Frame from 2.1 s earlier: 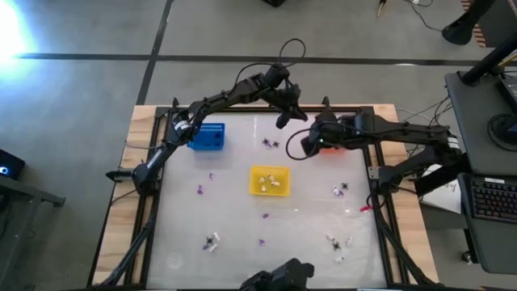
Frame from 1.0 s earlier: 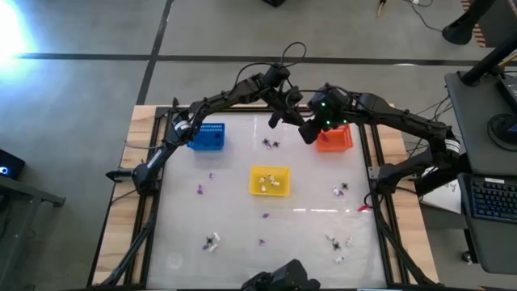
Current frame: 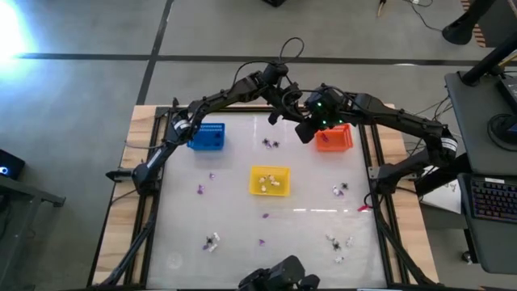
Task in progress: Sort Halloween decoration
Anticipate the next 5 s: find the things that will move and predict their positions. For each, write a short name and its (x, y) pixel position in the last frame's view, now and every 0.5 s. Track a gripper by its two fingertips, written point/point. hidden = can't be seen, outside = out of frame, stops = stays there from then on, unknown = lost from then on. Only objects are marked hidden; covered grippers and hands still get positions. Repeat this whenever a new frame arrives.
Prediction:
robot's left gripper: (305, 122)/(305, 122) (305, 121)/(305, 121) (306, 118)/(304, 120) (302, 111)/(300, 113) (296, 105)/(295, 106) (281, 113)/(281, 114) (279, 114)/(279, 116) (274, 117)/(273, 118) (252, 123)/(252, 125) (247, 122)/(247, 124) (239, 122)/(239, 124)
robot's right gripper: (301, 125)/(303, 124) (302, 125)/(303, 124) (307, 122)/(308, 122) (326, 125)/(327, 124) (330, 139)/(331, 138) (334, 142)/(336, 141) (332, 139)/(336, 137) (332, 140)/(336, 138) (329, 143)/(333, 141) (328, 138)/(332, 136) (328, 156)/(332, 154)

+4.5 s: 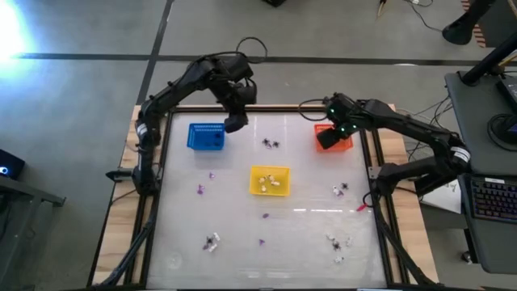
robot's left gripper: (247, 122)/(247, 124) (239, 122)/(239, 124) (219, 140)/(219, 142) (197, 158)/(196, 161) (201, 149)/(201, 151) (195, 149)/(195, 151) (190, 141)/(190, 144) stops
robot's right gripper: (328, 138)/(332, 136) (328, 156)/(332, 154) (328, 184)/(332, 181) (327, 197)/(331, 193) (323, 202)/(326, 198) (330, 223)/(336, 217) (327, 236)/(333, 229) (329, 239)/(334, 231) (330, 240)/(332, 237) (326, 239)/(326, 239) (302, 220)/(302, 220)

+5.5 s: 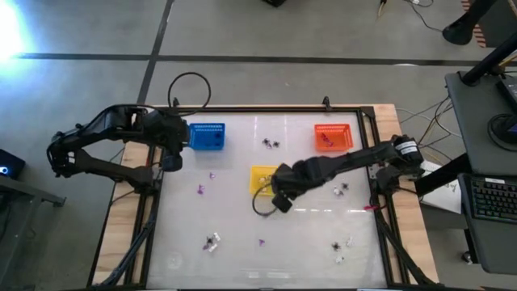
robot's left gripper: (189, 142)/(189, 144) (189, 142)/(189, 144) (189, 142)/(189, 145) (189, 141)/(190, 147) (187, 142)/(188, 148) (187, 160)/(188, 165) (190, 195)/(191, 200) (192, 217)/(193, 223) (198, 230)/(198, 235) (202, 242)/(203, 247) (204, 247)/(205, 253)
robot's right gripper: (287, 191)/(287, 191) (282, 180)/(282, 180) (281, 179)/(281, 179) (281, 175)/(281, 175) (281, 170)/(281, 170) (281, 168)/(281, 167) (279, 167)/(280, 167) (277, 165)/(277, 164) (277, 170)/(278, 170) (283, 170)/(283, 170) (283, 170)/(283, 170)

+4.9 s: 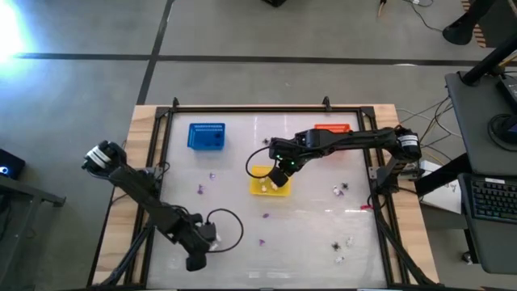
purple decoration: hidden hidden hidden hidden hidden (217, 209) (218, 205) (219, 202) (221, 201) (224, 199) (234, 190)
robot's left gripper: (204, 247)/(204, 253) (204, 246)/(204, 250) (205, 248)/(205, 248) (203, 245)/(203, 245) (204, 234)/(204, 234) (213, 213)/(213, 213) (215, 205)/(215, 205) (216, 202)/(216, 202) (218, 202)/(218, 202) (222, 200)/(222, 200) (232, 190)/(232, 190)
robot's right gripper: (283, 170)/(283, 170) (283, 170)/(283, 170) (283, 170)/(283, 170) (286, 171)/(286, 171) (292, 176)/(293, 176) (291, 180)/(291, 180) (288, 181)/(288, 180) (288, 177)/(288, 177) (285, 176)/(288, 173) (282, 178)/(289, 169) (277, 166)/(284, 157)

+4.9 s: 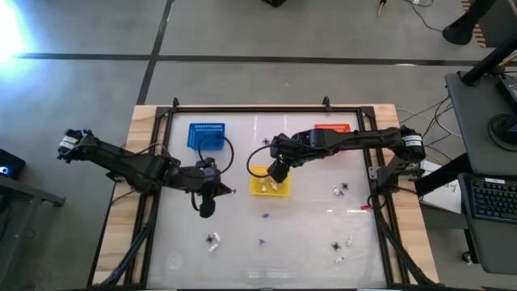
purple decoration: (233, 191) (237, 184) (240, 179) (242, 178) (243, 177) hidden hidden hidden hidden hidden hidden
robot's left gripper: (231, 191)/(231, 191) (236, 185)/(236, 185) (238, 180)/(238, 180) (241, 177)/(241, 177) (244, 176)/(244, 176) (244, 175)/(244, 175) (244, 174)/(244, 174) (244, 173)/(244, 173) (243, 174)/(243, 174) (238, 173)/(238, 176) (235, 174)/(235, 177)
robot's right gripper: (277, 166)/(284, 158) (265, 173)/(271, 165) (249, 181)/(251, 172) (244, 180)/(245, 171) (242, 178)/(243, 171) (243, 177)/(244, 173) (244, 175)/(244, 174) (245, 175)/(245, 175) (250, 172)/(250, 172) (272, 164)/(272, 164) (290, 152)/(290, 152)

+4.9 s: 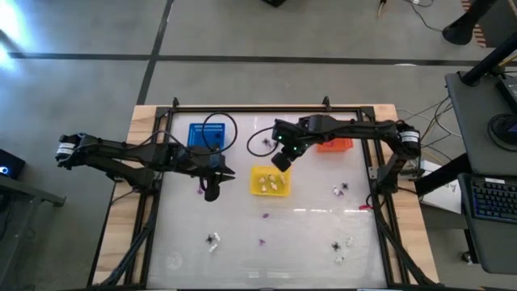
robot's left gripper: (235, 174)/(235, 177) (234, 171)/(234, 174) (227, 160)/(228, 163) (221, 153)/(222, 156) (219, 146)/(221, 149) (219, 145)/(221, 147) (218, 141)/(219, 144) (218, 156)/(219, 158) (212, 179)/(213, 182) (212, 193)/(212, 197) (208, 209)/(206, 213)
robot's right gripper: (286, 155)/(286, 155) (303, 148)/(303, 148) (315, 141)/(315, 141) (331, 140)/(331, 140) (330, 142)/(330, 141) (328, 136)/(330, 133) (330, 138)/(333, 134) (329, 139)/(333, 135) (322, 129)/(326, 125) (319, 127)/(323, 124) (313, 129)/(317, 127)

